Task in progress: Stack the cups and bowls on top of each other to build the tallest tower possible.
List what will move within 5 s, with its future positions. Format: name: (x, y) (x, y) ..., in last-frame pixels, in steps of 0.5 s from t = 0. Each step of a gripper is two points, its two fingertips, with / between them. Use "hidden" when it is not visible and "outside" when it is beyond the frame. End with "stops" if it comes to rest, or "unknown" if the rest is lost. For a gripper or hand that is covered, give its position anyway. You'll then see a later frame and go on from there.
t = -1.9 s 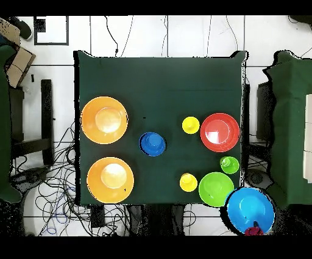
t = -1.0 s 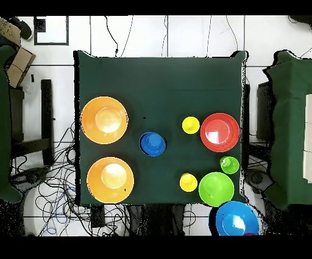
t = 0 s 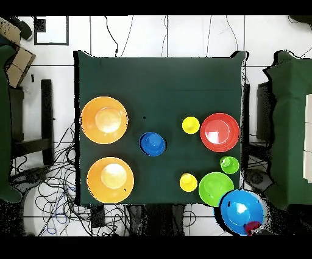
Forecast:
light blue bowl: (242, 213) (239, 207) (235, 202) (235, 197) (239, 193) (244, 191) (246, 188) (241, 184) (230, 178) (223, 173) (221, 174)
gripper: (242, 224)/(242, 224) (241, 218)/(241, 218) (237, 213)/(237, 213) (237, 206)/(237, 206) (243, 202)/(243, 202) (248, 202)/(248, 202) (249, 199)/(249, 199) (245, 194)/(245, 194) (235, 186)/(235, 186) (229, 182)/(229, 182) (229, 183)/(229, 183)

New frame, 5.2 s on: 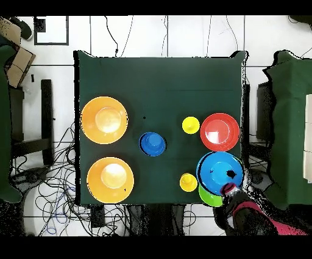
light blue bowl: (220, 174) (212, 173) (204, 172) (203, 172) (199, 172) (195, 170) (193, 167) (192, 163) (188, 162) (185, 161) (182, 160)
gripper: (227, 183)/(227, 183) (219, 183)/(219, 183) (212, 182)/(212, 182) (211, 182)/(211, 182) (207, 182)/(207, 182) (202, 181)/(202, 181) (201, 177)/(201, 177) (200, 174)/(200, 174) (196, 173)/(196, 173) (192, 172)/(192, 172) (190, 172)/(190, 172)

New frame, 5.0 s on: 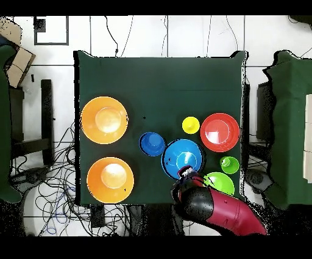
light blue bowl: (182, 160) (181, 158) (182, 154) (183, 151) (182, 148) (181, 143) (184, 138) (186, 134) (181, 129) (173, 128) (173, 128)
gripper: (190, 172)/(190, 172) (189, 171)/(189, 171) (190, 167)/(190, 167) (193, 164)/(193, 164) (192, 161)/(192, 161) (191, 156)/(191, 156) (194, 152)/(194, 152) (199, 149)/(199, 149) (192, 143)/(192, 143) (183, 142)/(183, 142) (183, 141)/(183, 141)

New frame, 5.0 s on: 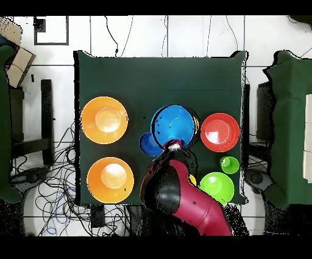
light blue bowl: (173, 128) (177, 125) (181, 126) (178, 126) (173, 123) (170, 121) (169, 122) (163, 122) (159, 124) stops
gripper: (183, 141)/(183, 141) (187, 139)/(187, 139) (189, 141)/(189, 141) (184, 140)/(184, 140) (180, 136)/(180, 136) (176, 134)/(176, 134) (174, 135)/(174, 135) (167, 135)/(167, 135) (162, 137)/(162, 137) stops

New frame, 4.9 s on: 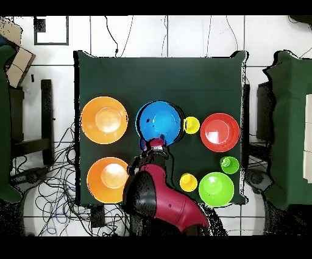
light blue bowl: (158, 124) (157, 120) (156, 120) (155, 120) (155, 119) (155, 120) (148, 123) (144, 126) (145, 126) (150, 127) (158, 131)
gripper: (162, 136)/(162, 136) (162, 133)/(162, 133) (161, 132)/(161, 132) (160, 132)/(160, 132) (159, 131)/(159, 131) (158, 132)/(158, 132) (149, 135)/(149, 135) (146, 138)/(146, 138) (146, 138)/(146, 138) (152, 139)/(152, 139) (159, 144)/(159, 144)

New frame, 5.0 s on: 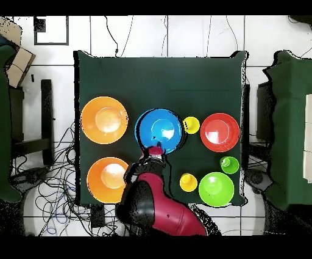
light blue bowl: (158, 131) (156, 135) (156, 134) (154, 135) (153, 138) (152, 142) (152, 142) (156, 142) stops
gripper: (159, 144)/(159, 144) (157, 147)/(157, 147) (157, 146)/(157, 146) (155, 146)/(155, 146) (153, 150)/(153, 150) (152, 152)/(152, 152) (153, 152)/(153, 152) (158, 153)/(158, 153) (158, 153)/(158, 153) (158, 153)/(158, 153) (155, 153)/(155, 153)

